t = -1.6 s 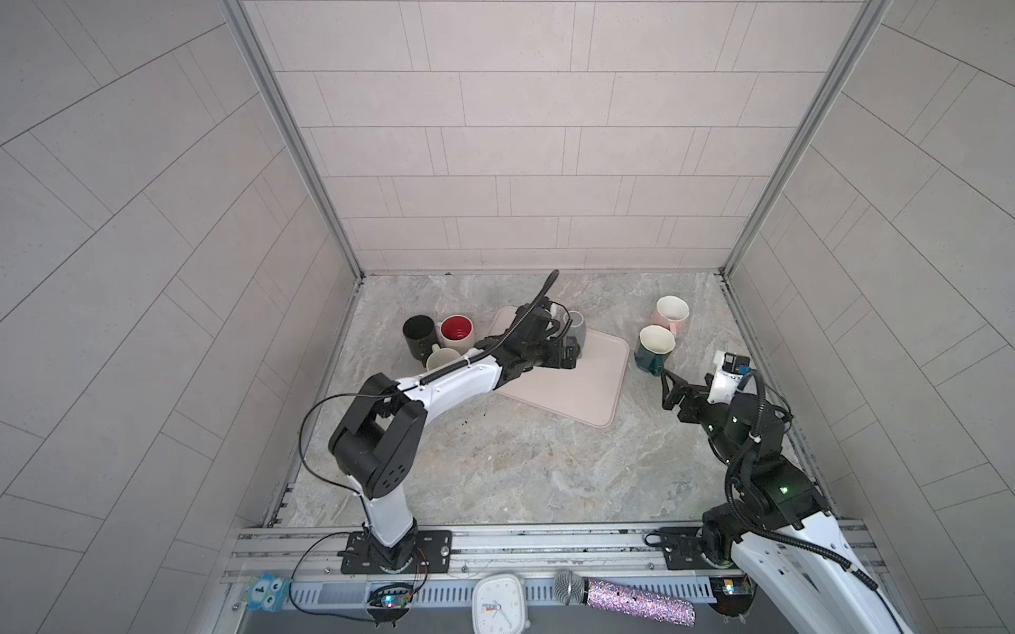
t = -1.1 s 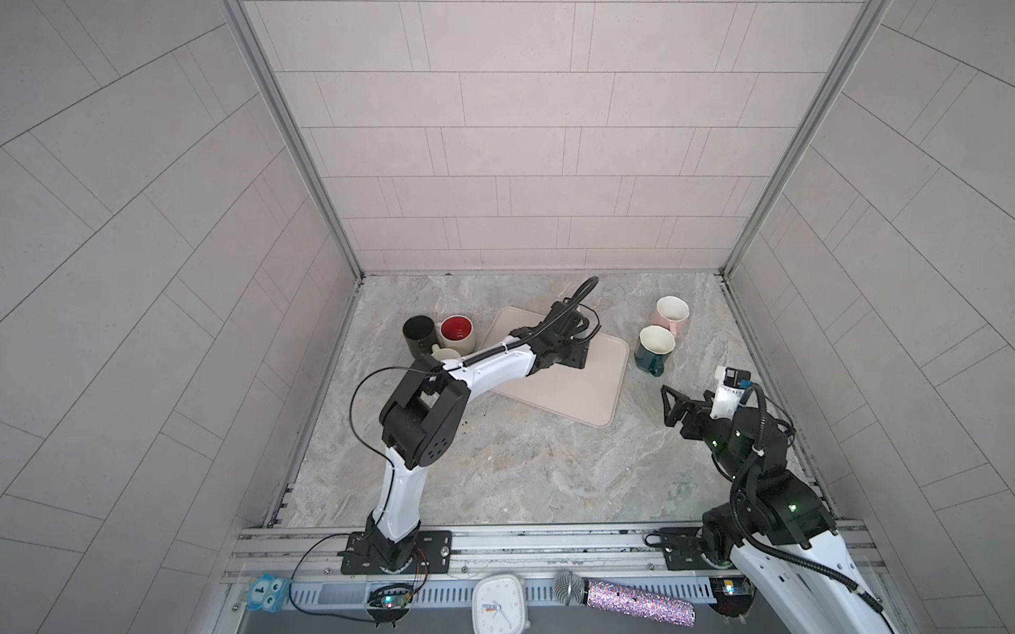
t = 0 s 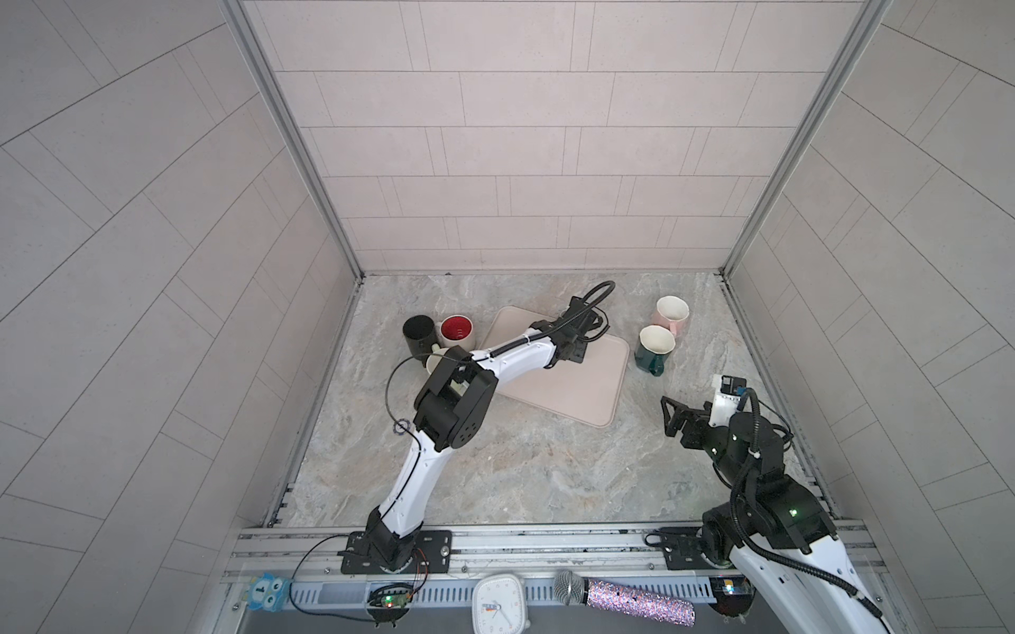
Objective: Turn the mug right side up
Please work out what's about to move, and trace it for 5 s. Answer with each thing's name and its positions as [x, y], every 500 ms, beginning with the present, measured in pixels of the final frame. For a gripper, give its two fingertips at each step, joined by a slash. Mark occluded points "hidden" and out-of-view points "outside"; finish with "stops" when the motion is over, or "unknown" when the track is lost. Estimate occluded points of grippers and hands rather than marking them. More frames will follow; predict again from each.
gray mug: hidden hidden hidden hidden [581, 323] [590, 320] [608, 323] [621, 325] [627, 323] stops
left gripper: [588, 339]/[573, 322] [585, 335]/[572, 320] [582, 331]/[571, 319] [579, 331]/[572, 322] [577, 335]/[572, 328] [583, 335]/[579, 330] [601, 342]/[599, 337] [613, 345]/[612, 340] [618, 345]/[617, 340] stops
right gripper: [661, 398]/[706, 403] [663, 398]/[707, 403] [664, 398]/[708, 403] [656, 400]/[698, 404] [634, 394]/[670, 393] [621, 378]/[644, 376] [619, 366]/[632, 364] [619, 361]/[629, 357] stops

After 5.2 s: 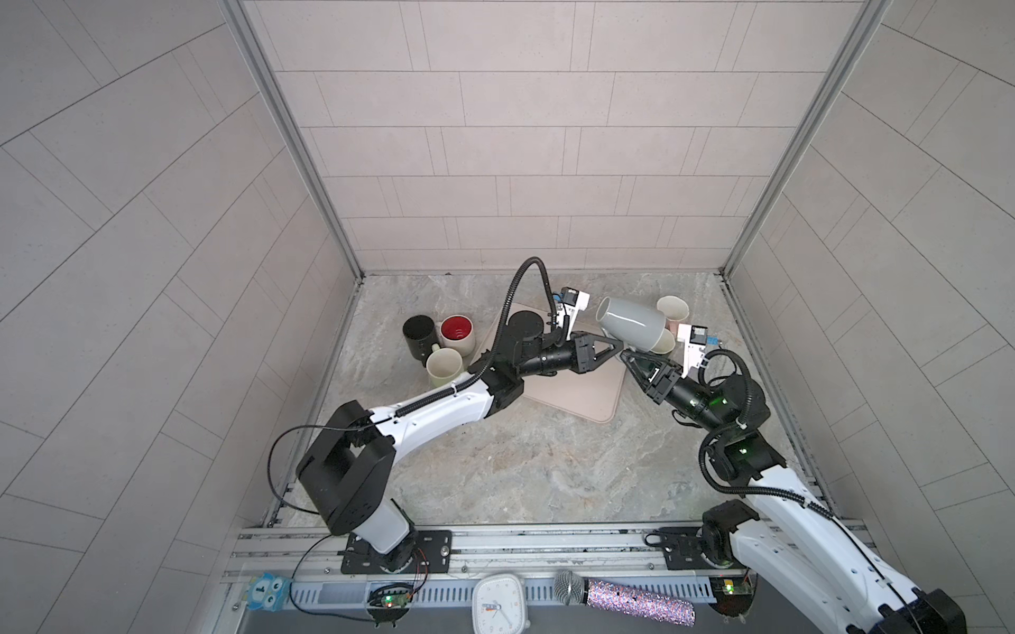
gray mug: [631, 323] [630, 320] [628, 319] [625, 319] [628, 327] [636, 336] [628, 358] [645, 373] [663, 387] [680, 381] [690, 369]
left gripper: [623, 346]/[622, 342] [623, 344]/[622, 341] [623, 344]/[622, 339] [626, 347]/[622, 338] [626, 347]/[623, 339] [619, 351]/[616, 344] [603, 353]/[599, 349] [595, 350]/[592, 344] [587, 346]/[584, 339] stops
right gripper: [620, 353]/[628, 349] [623, 349]/[630, 346] [623, 349]/[628, 346] [626, 347]/[631, 344] [630, 352]/[635, 351] [644, 360]/[649, 358] [641, 372]/[647, 371] [656, 385]/[662, 384] [669, 396]/[676, 396] [682, 391]/[688, 391] [686, 380]/[693, 380]

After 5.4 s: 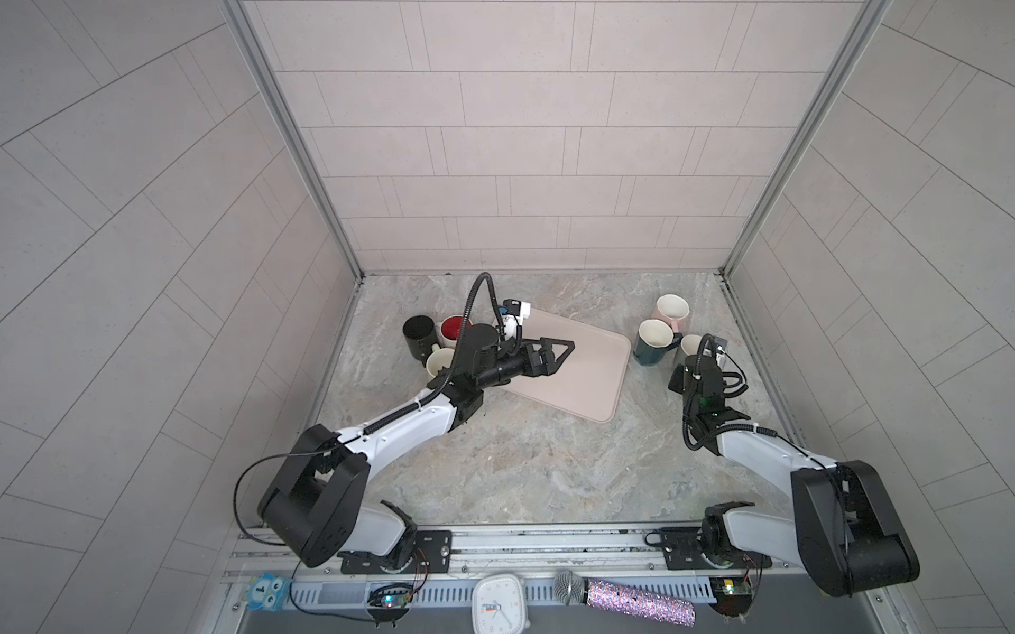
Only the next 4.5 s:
left gripper: [574, 347]/[573, 341] [558, 352]/[555, 346] [534, 355]/[530, 347] [500, 356]/[473, 354] [466, 357]/[416, 361] [445, 356]/[382, 362] [444, 349]/[381, 357] [442, 346]/[384, 350] [439, 343]/[384, 345] [436, 341]/[381, 342]
right gripper: [685, 366]/[693, 366] [682, 360]/[693, 360] [677, 347]/[709, 350] [677, 354]/[717, 359] [677, 361]/[726, 367] [679, 363]/[733, 371] [680, 359]/[736, 367] [671, 355]/[726, 365] stops

